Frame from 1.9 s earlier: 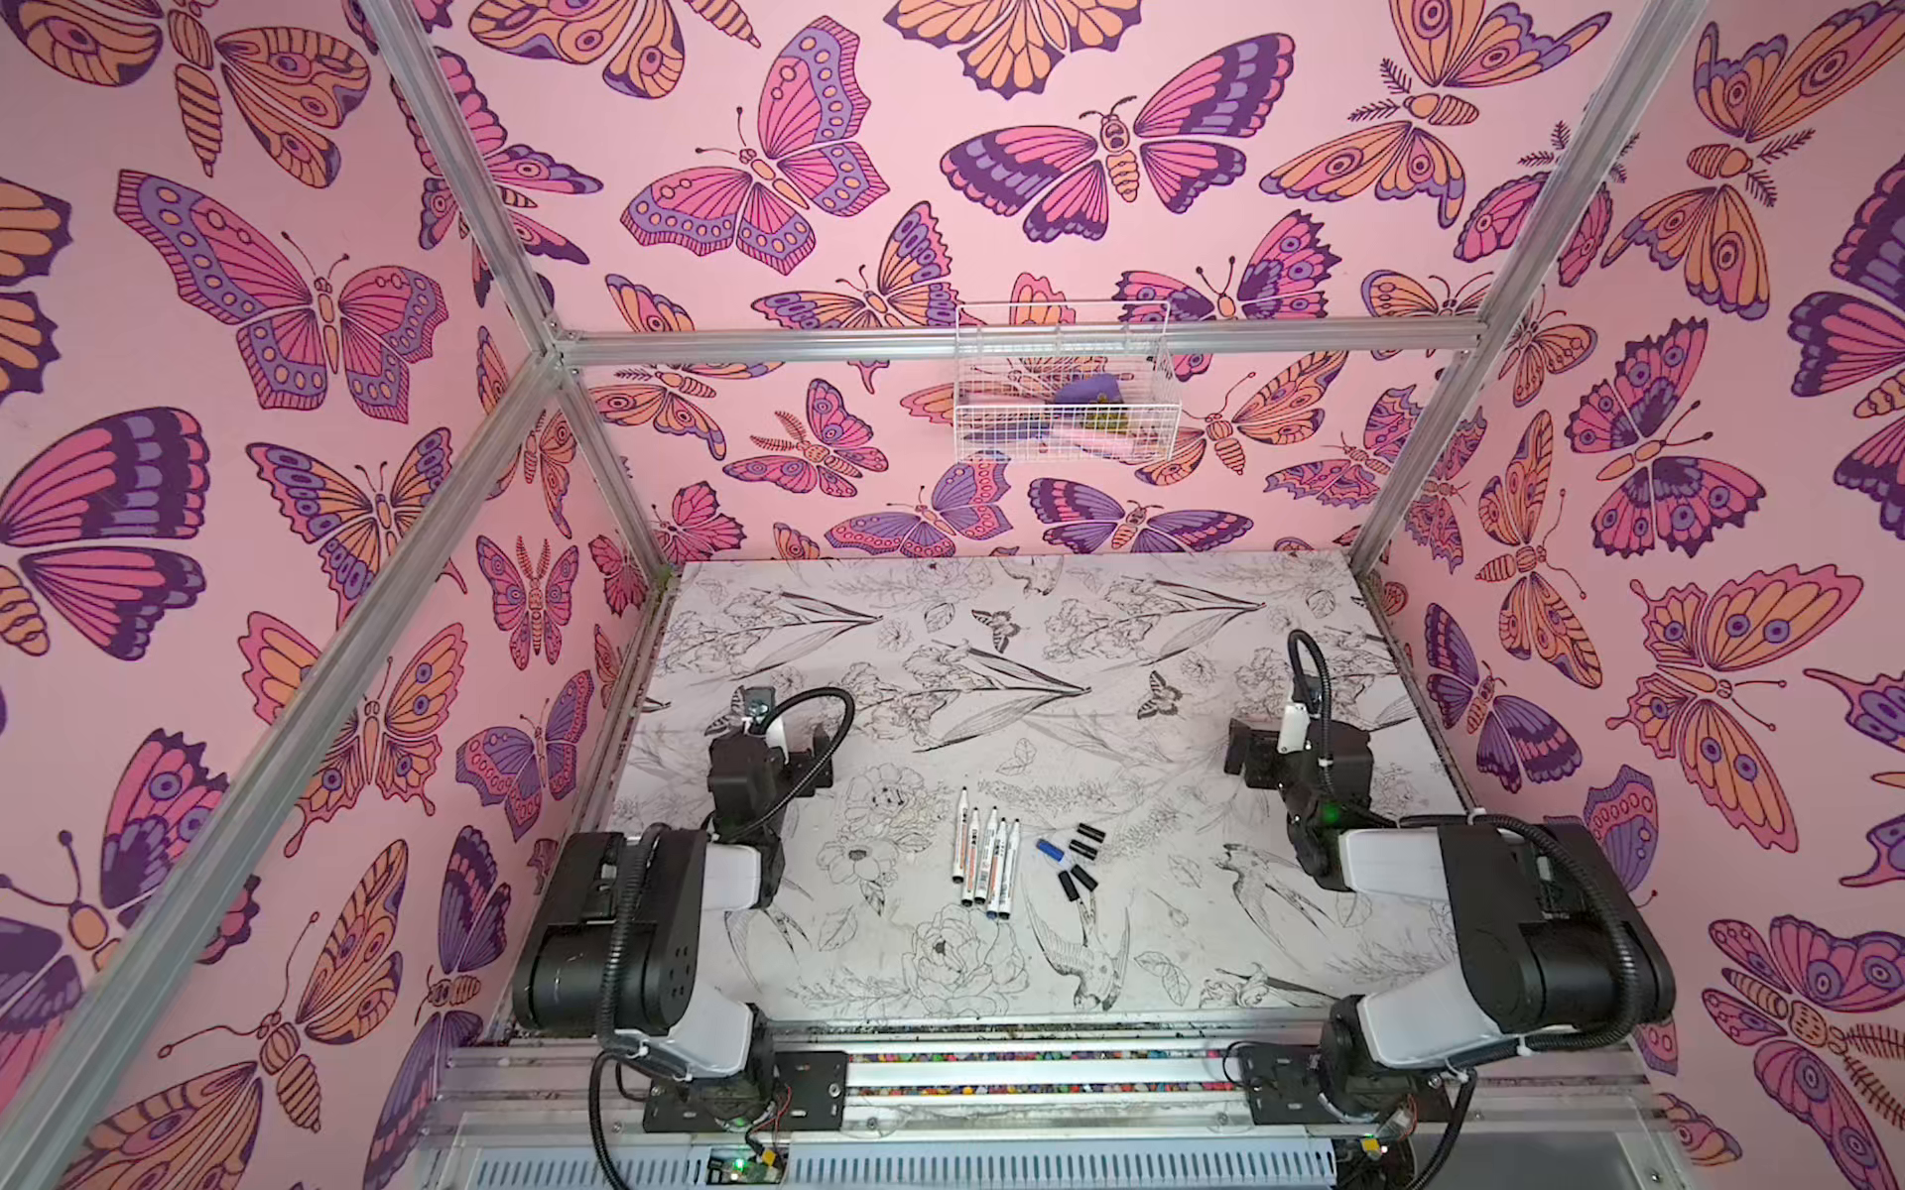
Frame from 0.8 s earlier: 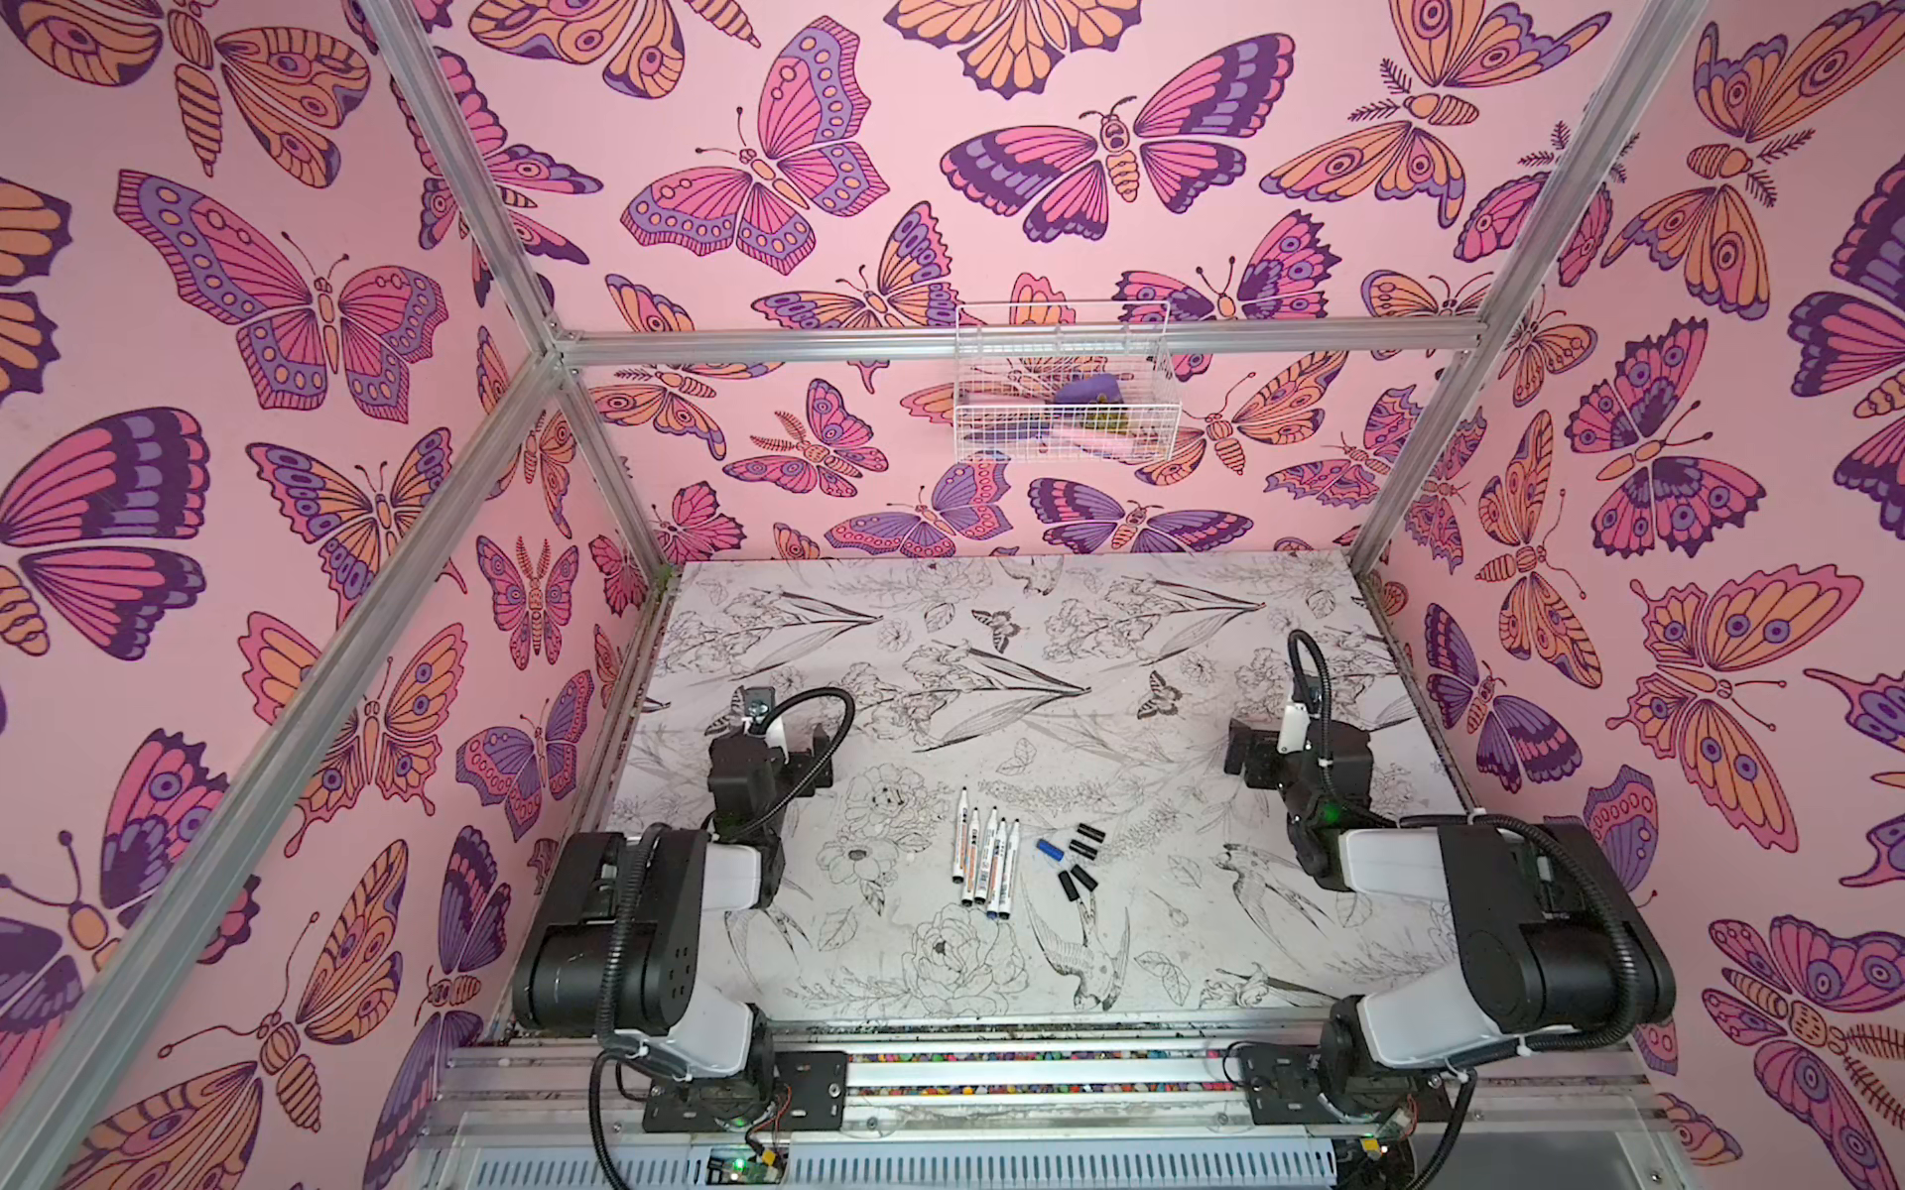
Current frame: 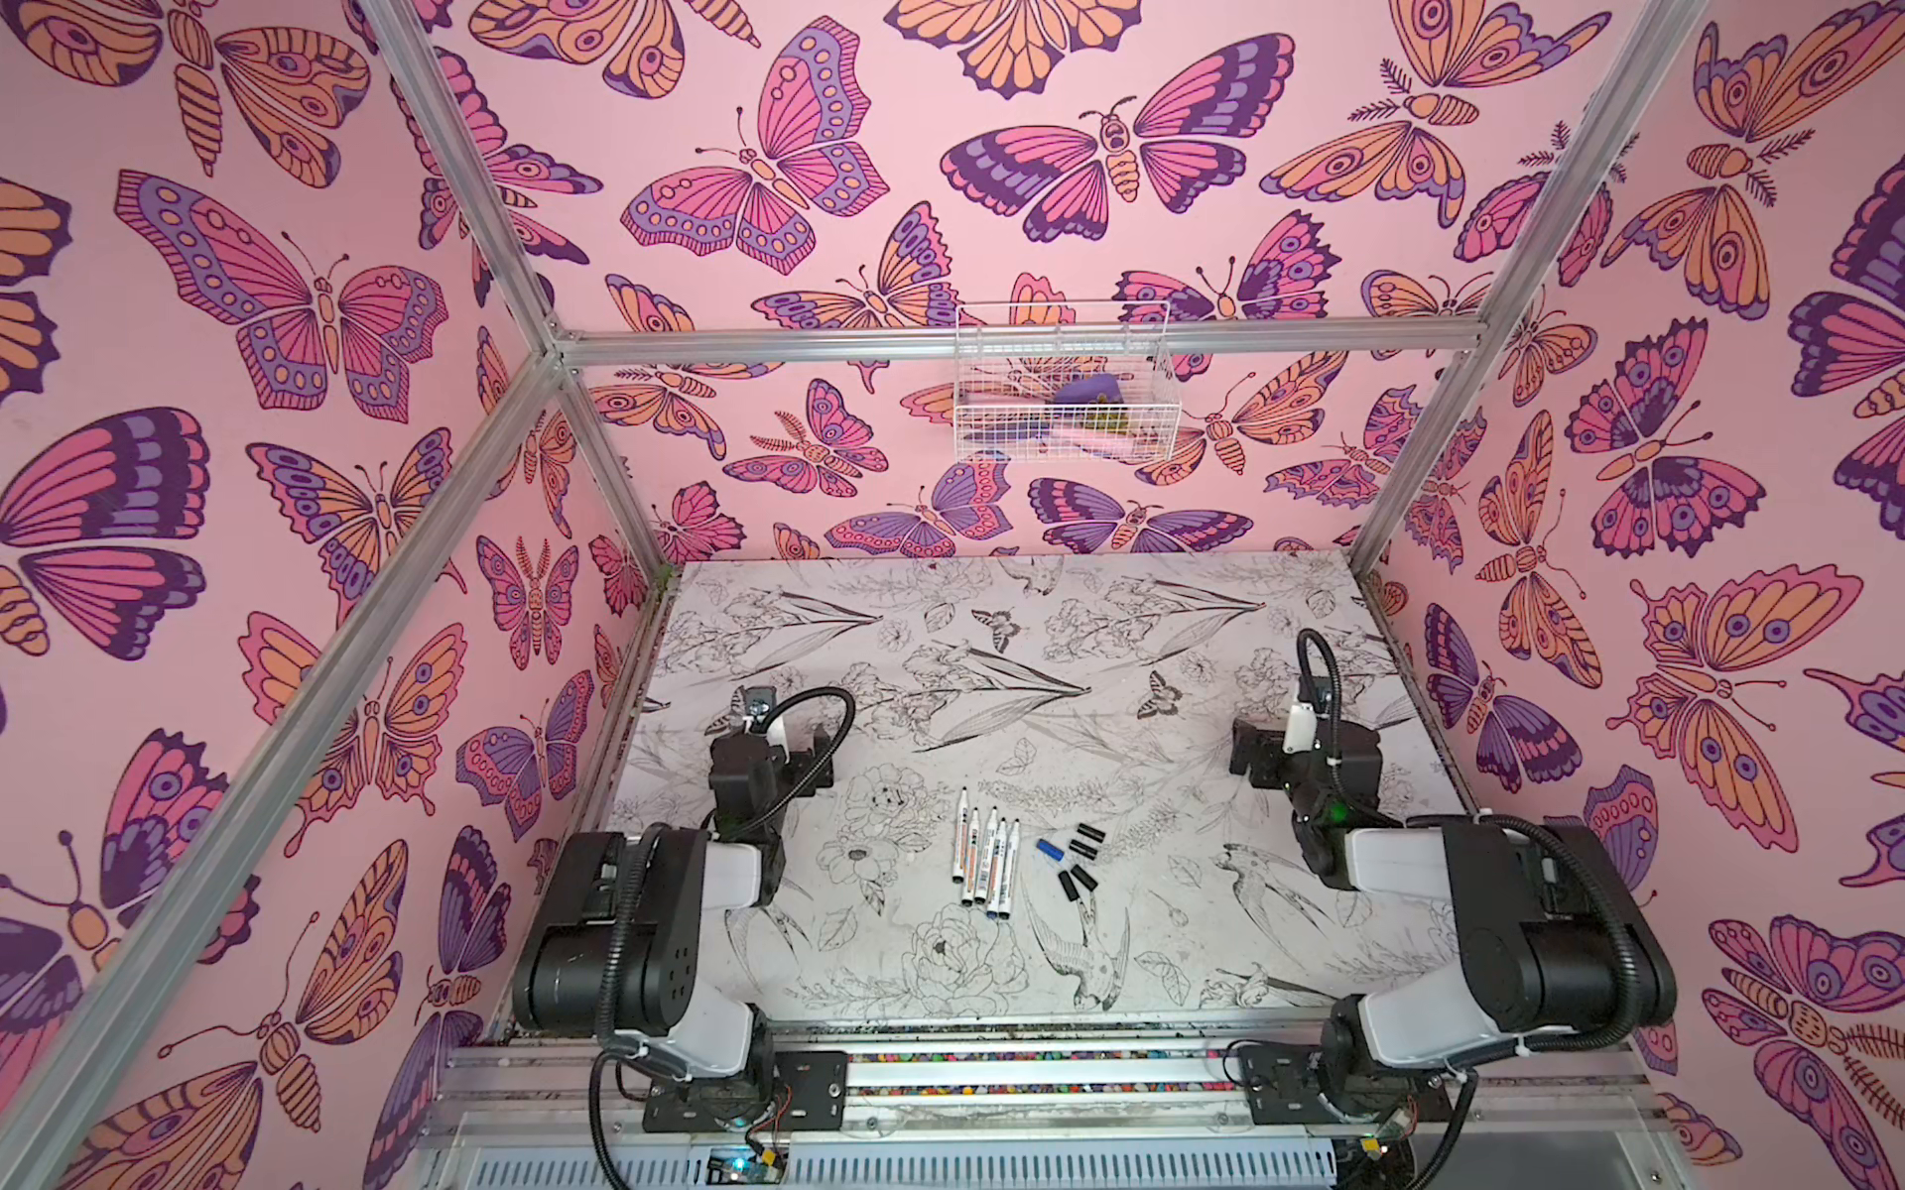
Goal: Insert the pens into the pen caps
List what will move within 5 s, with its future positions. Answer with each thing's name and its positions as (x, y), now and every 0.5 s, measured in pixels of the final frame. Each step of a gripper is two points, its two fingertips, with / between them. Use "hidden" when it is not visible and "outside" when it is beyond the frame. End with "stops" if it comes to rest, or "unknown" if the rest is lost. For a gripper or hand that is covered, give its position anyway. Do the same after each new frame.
white marker pen: (958, 836) (958, 836) (958, 836) (958, 836) (958, 836) (958, 836) (954, 835) (944, 829) (973, 802) (1018, 773) (1021, 776)
left gripper: (816, 759)/(830, 768) (848, 708)/(869, 714) (941, 830)/(964, 830) (945, 841)/(969, 841) (947, 845)/(970, 845) (947, 845)/(969, 845) (948, 844)/(963, 844) (941, 840)/(955, 840) (969, 814)/(982, 817) (1012, 785)/(1024, 791) (1018, 785)/(1030, 794)
right gripper: (1235, 747)/(1235, 768) (1211, 690)/(1211, 717) (1214, 717)/(1217, 744) (1212, 719)/(1215, 746) (1211, 720)/(1214, 747) (1211, 720)/(1214, 747) (1208, 720)/(1212, 747) (1191, 720)/(1199, 747) (1103, 739)/(1110, 760) (1009, 744)/(1015, 756) (1009, 744)/(1012, 753)

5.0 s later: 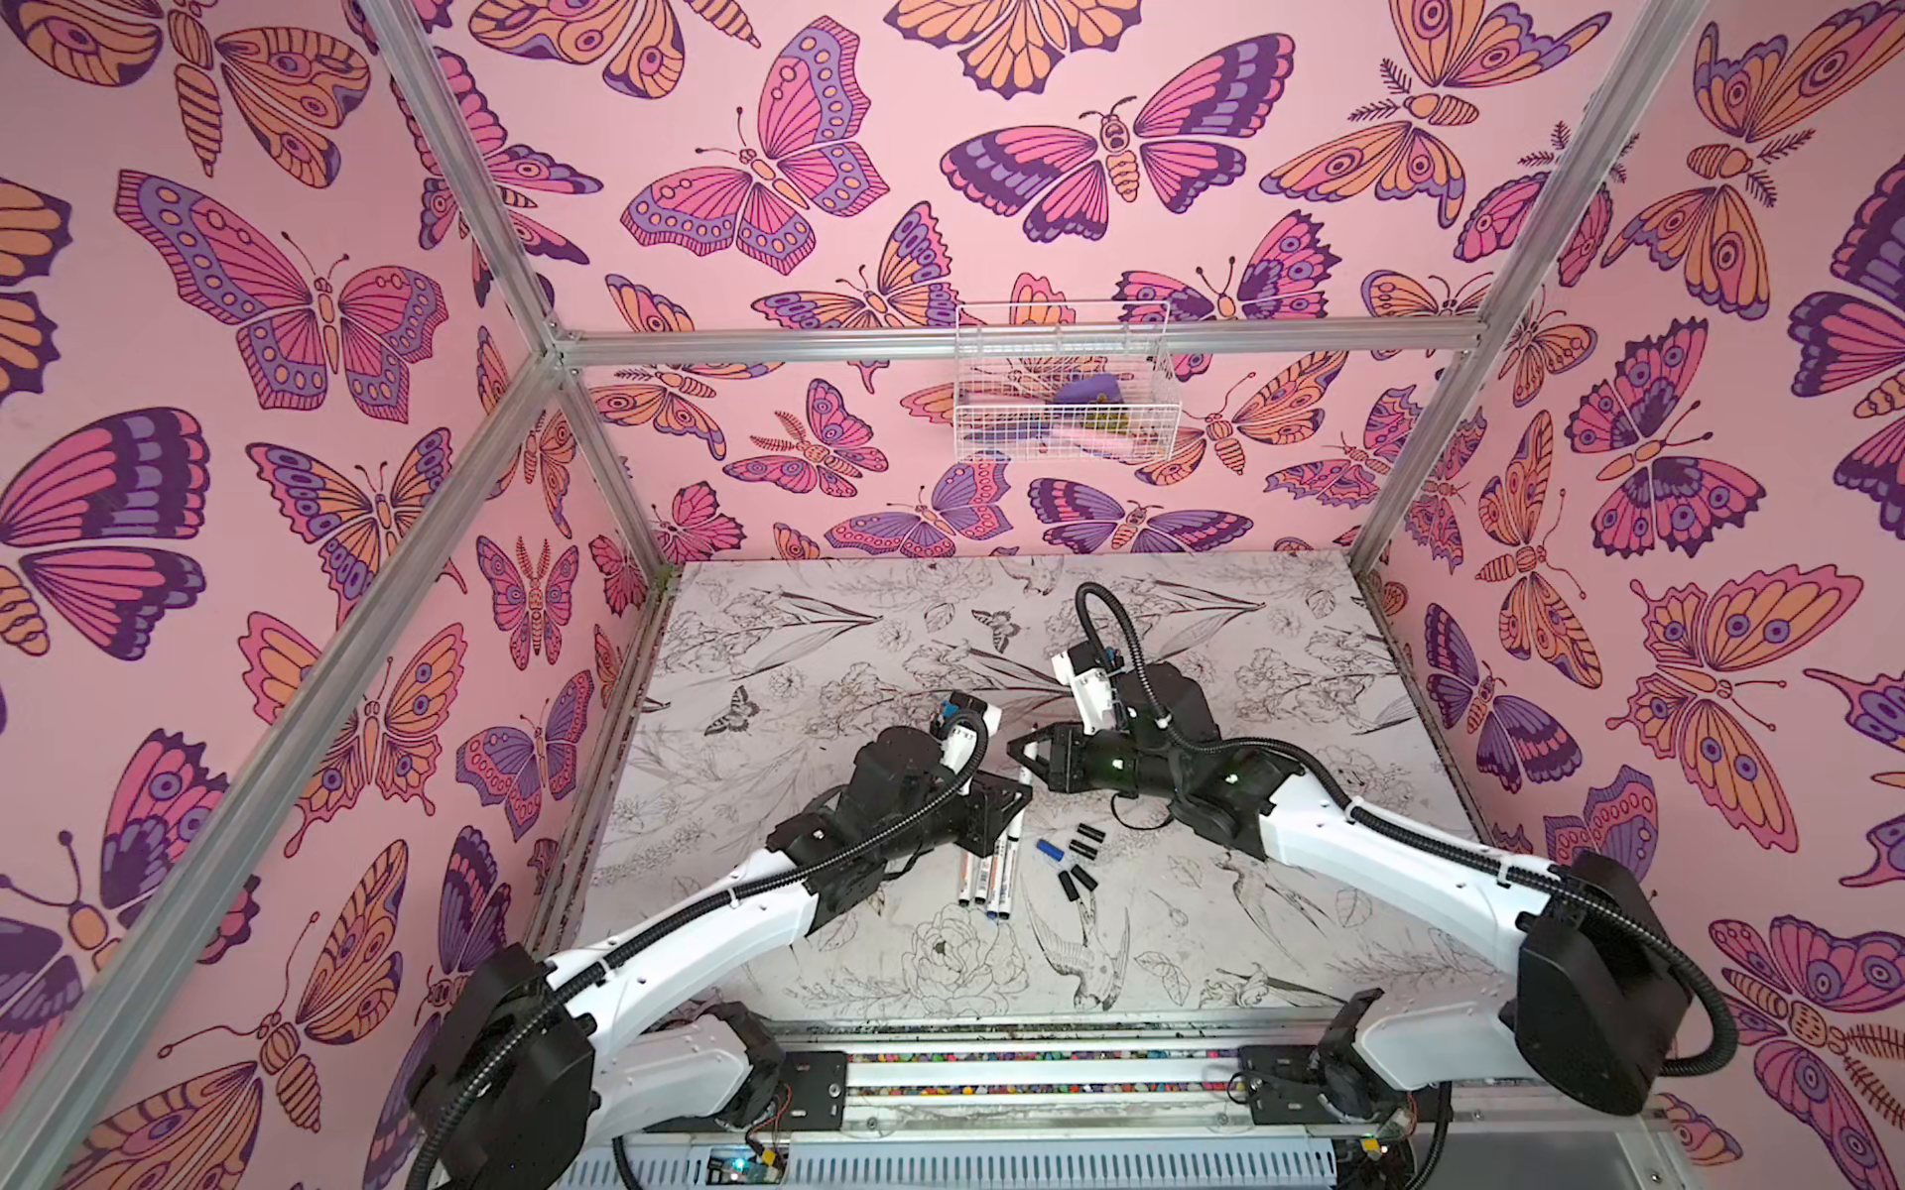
white marker pen: (1021, 776) hidden hidden hidden hidden hidden hidden hidden hidden hidden (1036, 812)
black pen cap: (1069, 887) (1069, 887) (1069, 887) (1069, 887) (1069, 887) (1069, 887) hidden hidden hidden hidden (1054, 738)
left gripper: (1018, 785)/(1030, 794) (1030, 782)/(1042, 791) (1034, 781)/(1046, 788) (1032, 779)/(1044, 787) (1000, 788)/(1011, 796) (958, 800)/(970, 806) (958, 800)/(970, 806) (957, 800)/(968, 806) (967, 803)/(979, 810) (997, 809)/(1009, 818) (1027, 816)/(1039, 827)
right gripper: (1009, 744)/(1012, 753) (1006, 744)/(1012, 756) (1008, 744)/(1014, 756) (1011, 746)/(1017, 758) (1036, 789)/(1041, 806) (1063, 860)/(1072, 882) (1053, 878)/(1070, 898) (1048, 882)/(1062, 898) (1045, 861)/(1056, 875) (1046, 805)/(1054, 818) (1047, 748)/(1052, 761)

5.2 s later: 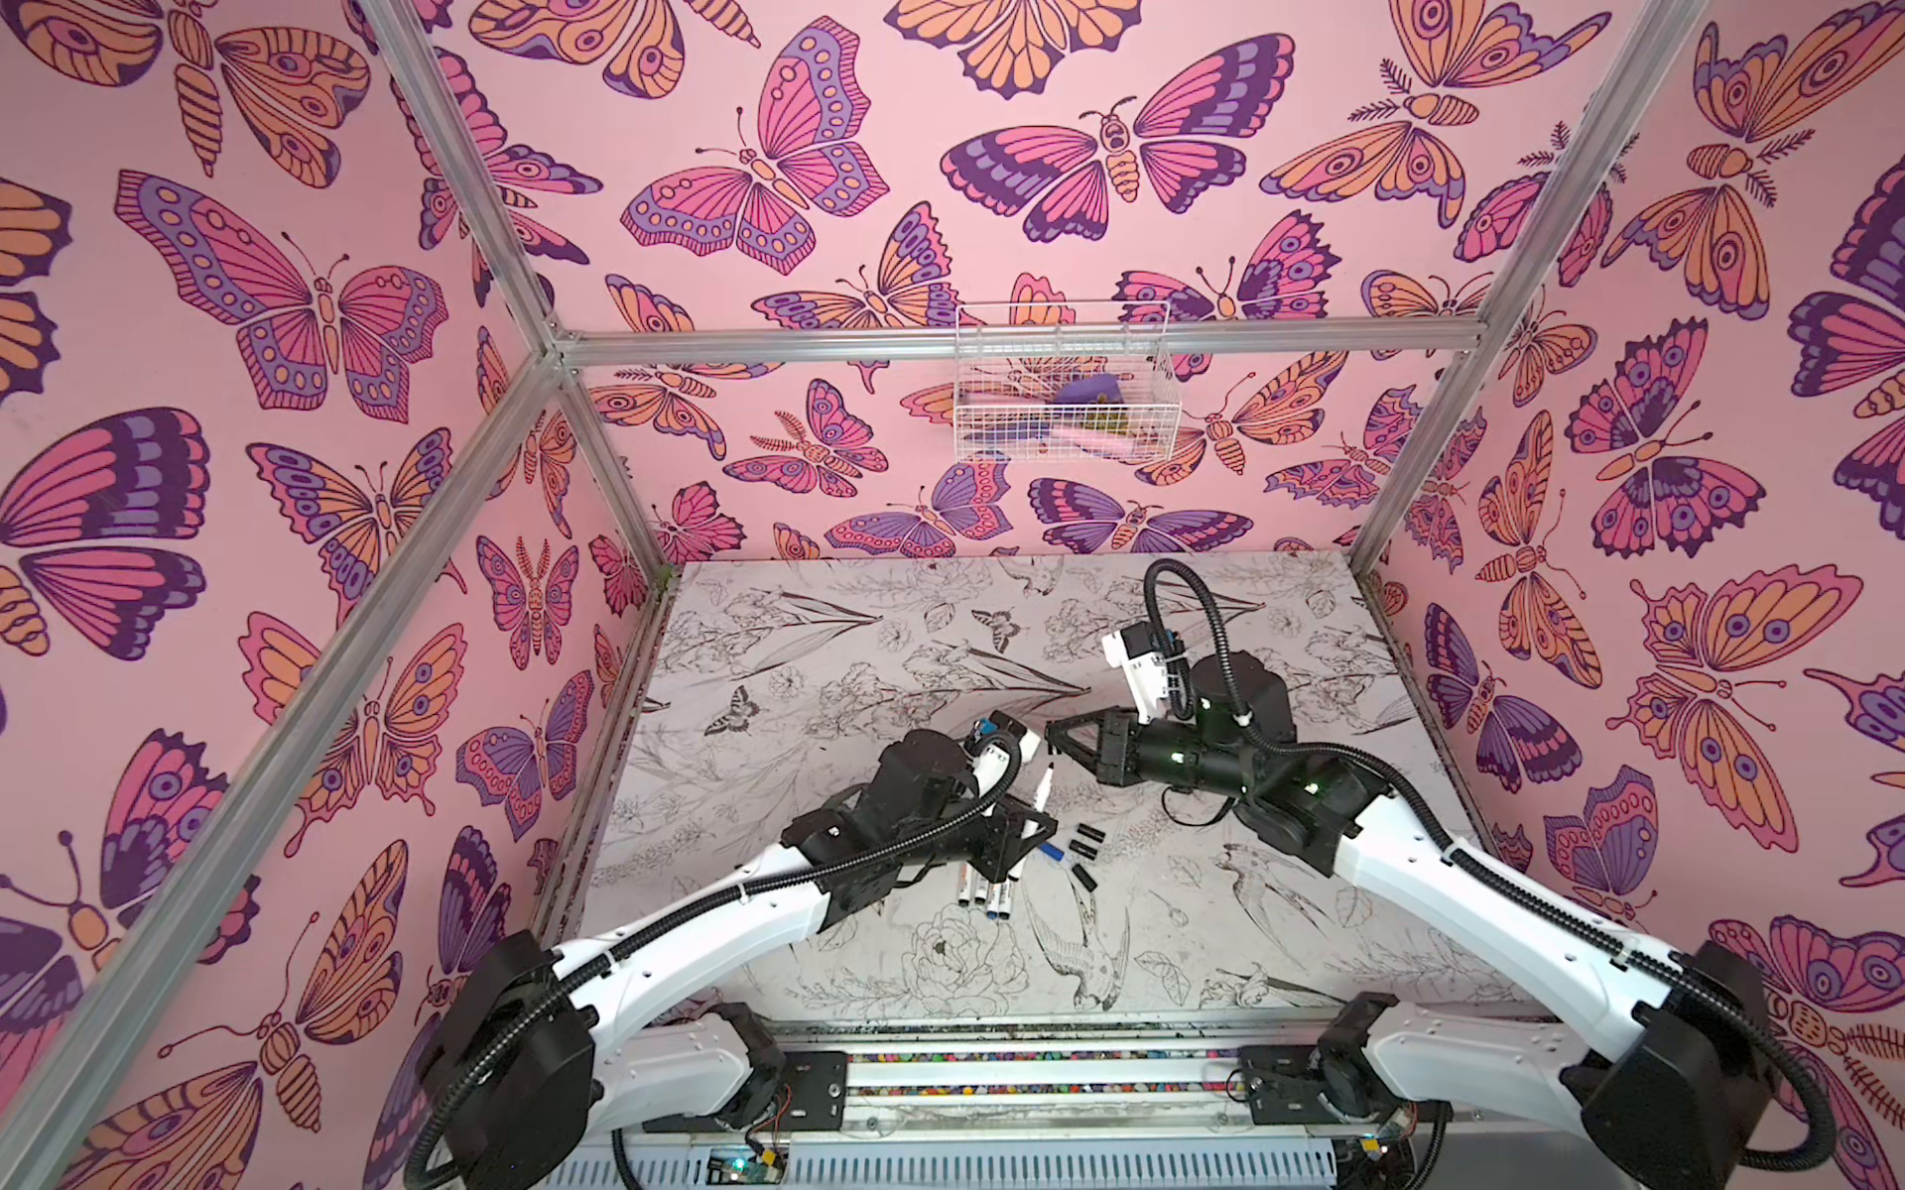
white marker pen: (1036, 812) (1037, 812) (1038, 812) (1045, 809) (1048, 801) (1047, 793) (1045, 785) (1040, 773) (1051, 788) stops
left gripper: (1039, 818)/(1051, 830) (1041, 817)/(1053, 829) (1044, 816)/(1056, 828) (1051, 809)/(1063, 821) (1059, 796)/(1070, 808) (1058, 783)/(1070, 795) (1055, 770)/(1067, 782) (1048, 760)/(1062, 770) (1063, 771)/(1075, 782) stops

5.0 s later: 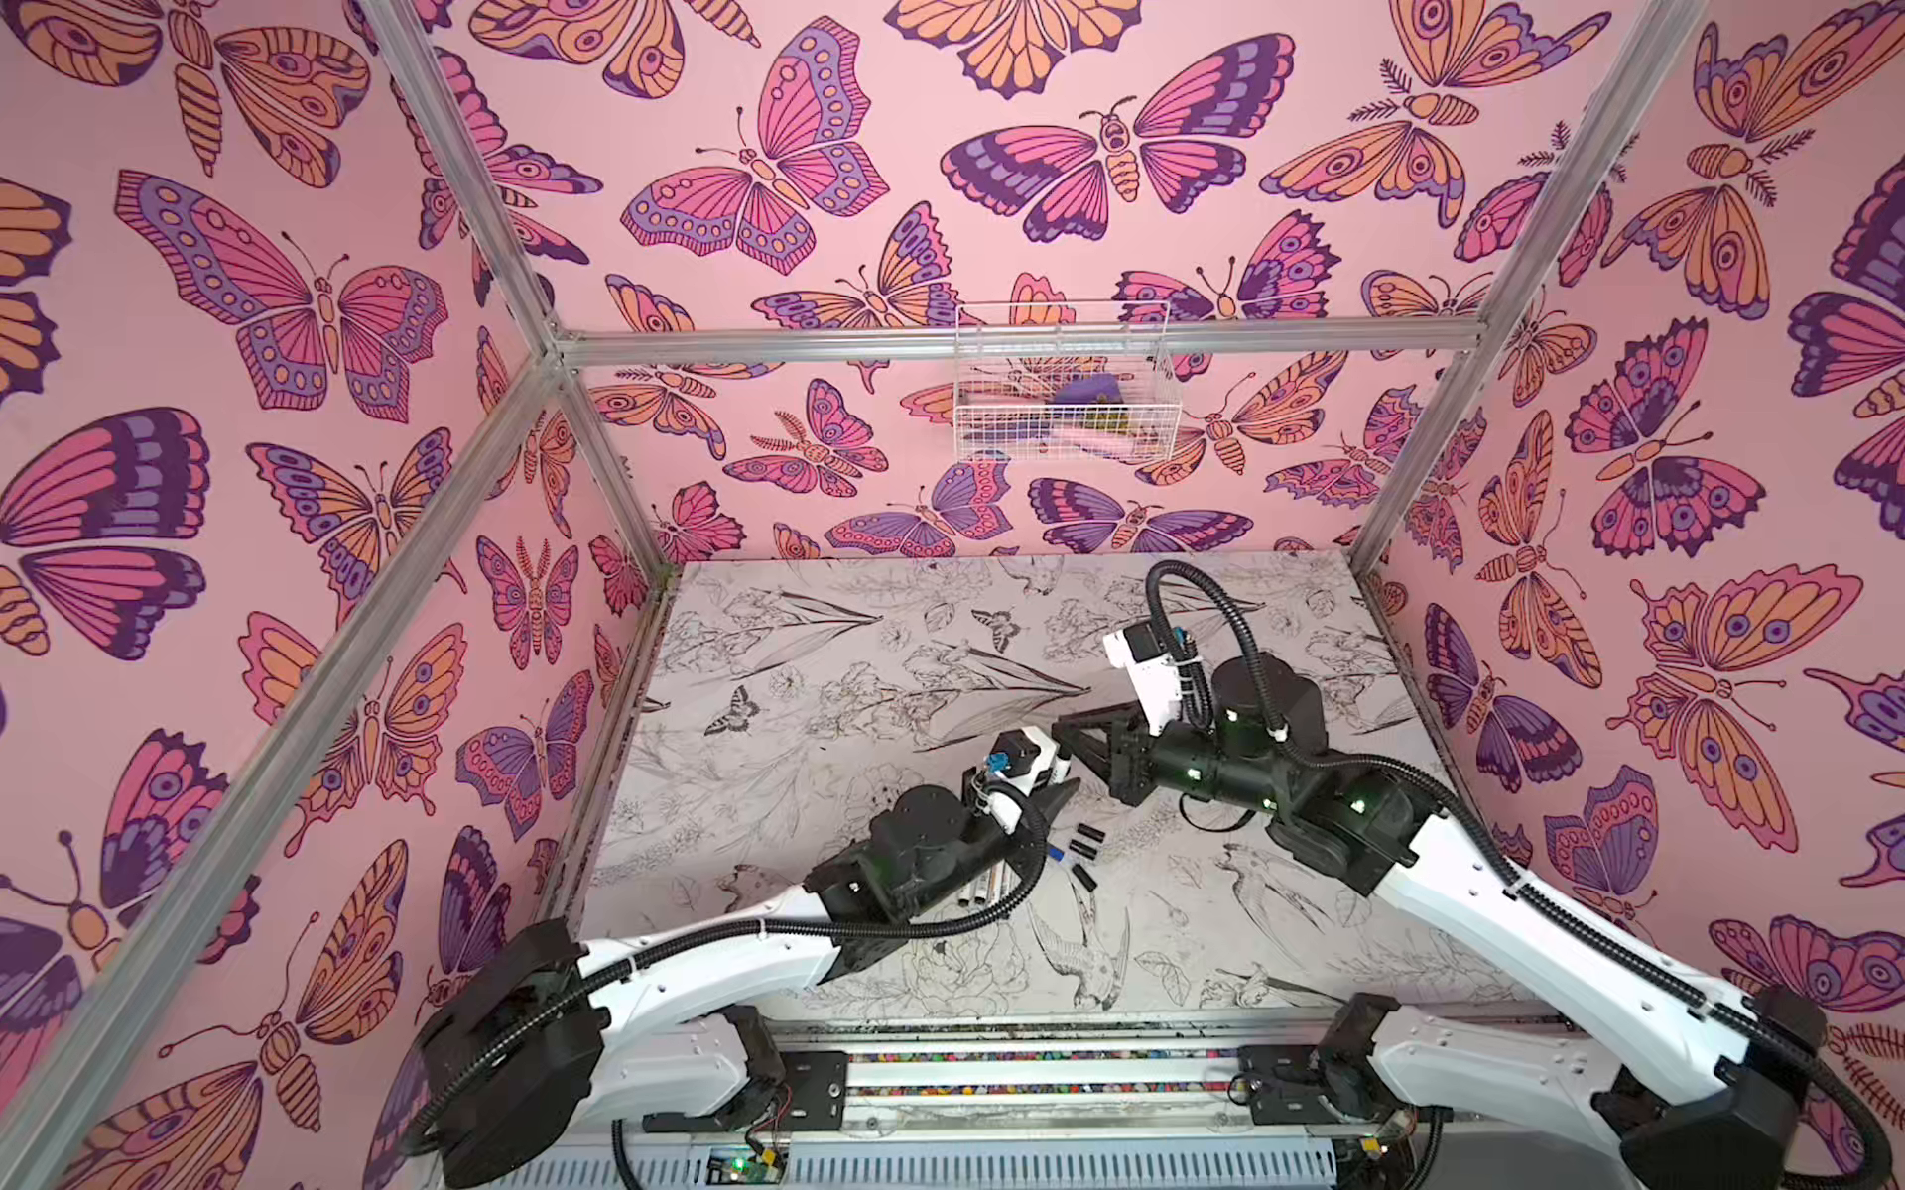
right gripper: (1054, 723)/(1054, 735) (1060, 735)/(1060, 747) (1060, 738)/(1060, 750) (1060, 741)/(1060, 753) (1061, 743)/(1061, 755) (1062, 752)/(1062, 766) (1062, 756)/(1061, 774) (1067, 731)/(1062, 750) stops

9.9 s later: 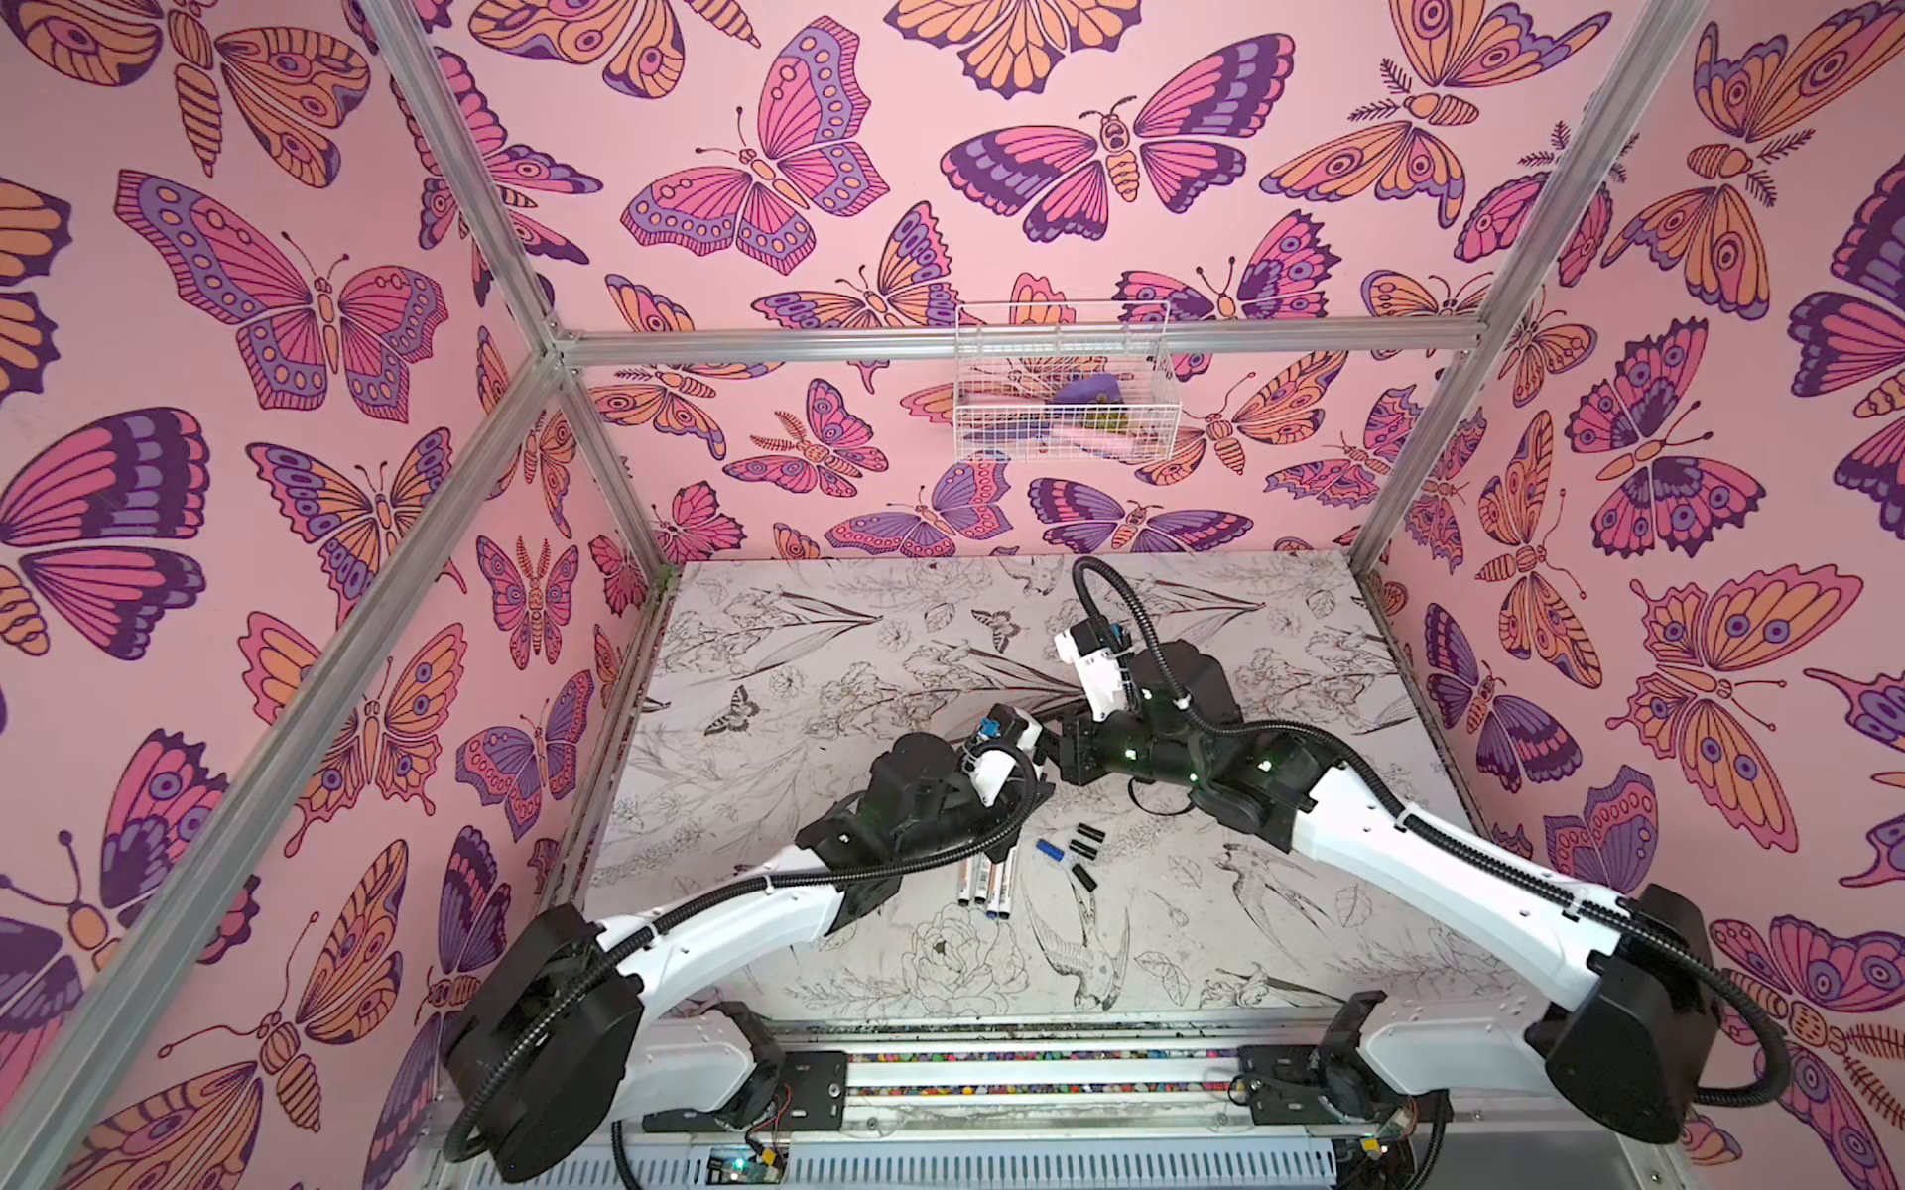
white marker pen: (1033, 785) (1038, 778) (1046, 769) (1057, 779) (1027, 800) (957, 756) (902, 744) hidden hidden (902, 744) (902, 744)
black pen cap: (1054, 738) hidden hidden (1075, 738) (1036, 747) (961, 705) hidden hidden hidden (899, 717) (899, 717)
left gripper: (1036, 782)/(1048, 794) (1036, 780)/(1048, 789) (1043, 772)/(1055, 781) (1064, 775)/(1076, 787) (1036, 785)/(1048, 797) (956, 738)/(973, 743) (898, 744)/(917, 744) (911, 775)/(932, 775) (923, 806)/(947, 806) (951, 856)/(975, 856) (958, 863)/(982, 863)
right gripper: (1036, 717)/(1039, 729) (1041, 729)/(1044, 741) (1051, 727)/(1054, 741) (1059, 712)/(1061, 729) (1048, 765)/(1048, 779) (1094, 750)/(1096, 762) (1088, 763)/(1088, 775) (1098, 771)/(1098, 782) (1107, 779)/(1107, 788) stops

